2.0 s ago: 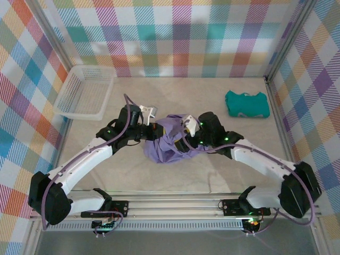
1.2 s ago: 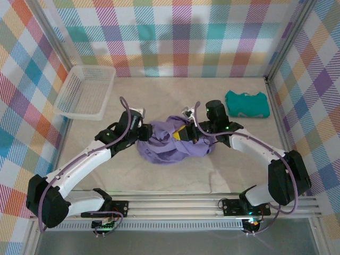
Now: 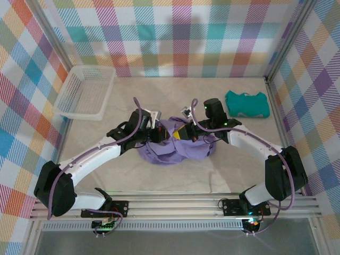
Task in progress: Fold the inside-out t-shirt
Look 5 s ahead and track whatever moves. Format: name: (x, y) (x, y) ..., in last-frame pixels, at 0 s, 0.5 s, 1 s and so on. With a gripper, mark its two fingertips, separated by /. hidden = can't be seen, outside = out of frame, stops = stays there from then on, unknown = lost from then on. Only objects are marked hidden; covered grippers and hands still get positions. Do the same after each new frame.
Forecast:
robot's left gripper: (164, 132)/(164, 132) (162, 126)/(162, 126) (161, 127)/(162, 127) (150, 120)/(150, 120) (143, 135)/(150, 131) (154, 139)/(158, 137) (155, 135)/(155, 135) (153, 120)/(153, 119) (151, 118)/(151, 118) (151, 119)/(151, 119) (142, 116)/(142, 116)
robot's right gripper: (174, 135)/(174, 135) (180, 130)/(188, 125) (168, 144)/(174, 139) (167, 140)/(167, 140) (165, 139)/(165, 139) (166, 139)/(166, 139) (171, 135)/(171, 135) (177, 121)/(179, 120) (174, 137)/(181, 128) (159, 130)/(164, 122) (167, 126)/(167, 126)

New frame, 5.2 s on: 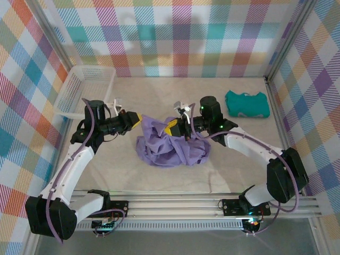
robot's left gripper: (141, 119)/(141, 118) (143, 131)/(148, 129) (153, 132)/(161, 134) (161, 127)/(161, 127) (162, 126)/(162, 126) (151, 119)/(151, 119) (147, 123)/(153, 122) (149, 127)/(159, 129) (158, 127)/(158, 127) (153, 121)/(154, 121) (154, 121)/(154, 121)
robot's right gripper: (165, 129)/(165, 129) (163, 128)/(163, 128) (164, 127)/(164, 127) (168, 122)/(169, 121) (166, 140)/(174, 132) (172, 134)/(172, 134) (173, 135)/(173, 135) (174, 133)/(174, 133) (179, 130)/(179, 130) (182, 129)/(183, 127) (180, 132)/(186, 124)

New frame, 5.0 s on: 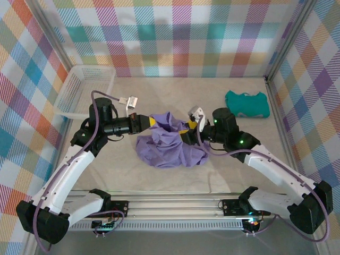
robot's left gripper: (154, 121)/(154, 121) (154, 123)/(154, 123) (153, 124)/(153, 124) (153, 124)/(153, 124) (149, 124)/(149, 124) (143, 123)/(145, 123) (153, 127)/(159, 129) (165, 130)/(167, 131) (160, 125)/(160, 125) (148, 132)/(148, 132) (163, 151)/(165, 152)
robot's right gripper: (180, 132)/(186, 125) (169, 127)/(172, 124) (173, 124)/(175, 121) (162, 129)/(167, 120) (172, 120)/(172, 120) (178, 121)/(178, 121) (177, 121)/(177, 121) (178, 123)/(178, 123) (179, 121)/(179, 121) (182, 117)/(182, 117) (179, 117)/(179, 117)

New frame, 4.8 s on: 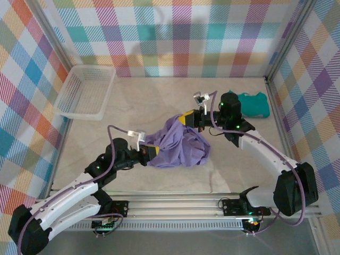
robot's left gripper: (158, 148)/(158, 148) (159, 140)/(163, 143) (157, 136)/(165, 137) (164, 140)/(173, 142) (160, 141)/(161, 141) (145, 129)/(146, 129) (155, 146)/(155, 146) (157, 144)/(157, 144) (159, 143)/(159, 143) (157, 143)/(157, 143) (153, 141)/(153, 141)
robot's right gripper: (180, 118)/(180, 118) (179, 123)/(179, 123) (180, 126)/(180, 126) (181, 127)/(181, 127) (181, 126)/(181, 126) (185, 124)/(185, 124) (180, 137)/(180, 136) (184, 140)/(189, 136) (181, 141)/(185, 138) (184, 136)/(184, 136) (182, 140)/(182, 140)

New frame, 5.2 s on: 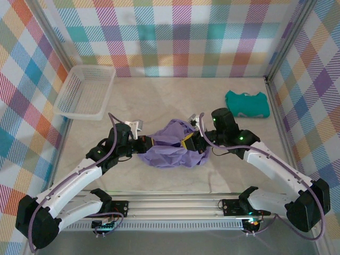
purple t-shirt: (175, 145) (175, 145) (175, 145) (176, 145) (176, 145) (175, 145) (176, 148) (175, 149) (171, 141) (166, 133) (166, 134)
robot's left gripper: (152, 141)/(153, 141) (152, 141)/(152, 141) (152, 141)/(152, 141) (151, 141)/(151, 141) (161, 149)/(162, 149) (152, 146)/(154, 146) (142, 154)/(154, 152) (144, 142)/(154, 137) (149, 105)/(150, 105) (133, 145)/(147, 141) (137, 153)/(148, 148)
robot's right gripper: (182, 143)/(182, 142) (180, 143)/(181, 141) (182, 141)/(182, 141) (184, 136)/(184, 136) (179, 131)/(179, 131) (188, 139)/(188, 139) (194, 152)/(200, 149) (181, 135)/(190, 133) (192, 95)/(192, 95) (184, 145)/(193, 139) (160, 137)/(169, 131)

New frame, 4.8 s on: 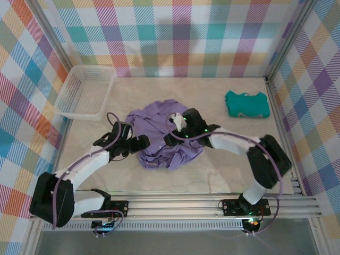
purple t-shirt: (166, 133) (166, 134) (166, 134) (166, 135) (172, 135) (173, 137) stops
robot's left gripper: (134, 149)/(147, 143) (142, 155)/(145, 154) (143, 154)/(145, 153) (132, 165)/(140, 160) (148, 153)/(148, 153) (143, 125)/(143, 125) (144, 140)/(144, 140) (140, 152)/(141, 152) (151, 143)/(164, 146) (164, 139)/(164, 139) (163, 134)/(163, 134)
robot's right gripper: (165, 138)/(174, 132) (155, 139)/(159, 135) (174, 123)/(179, 120) (141, 136)/(146, 132) (163, 103)/(163, 103) (195, 128)/(201, 127) (165, 145)/(174, 140) (180, 141)/(180, 141) (181, 136)/(181, 136) (193, 142)/(193, 142) (176, 146)/(184, 136)

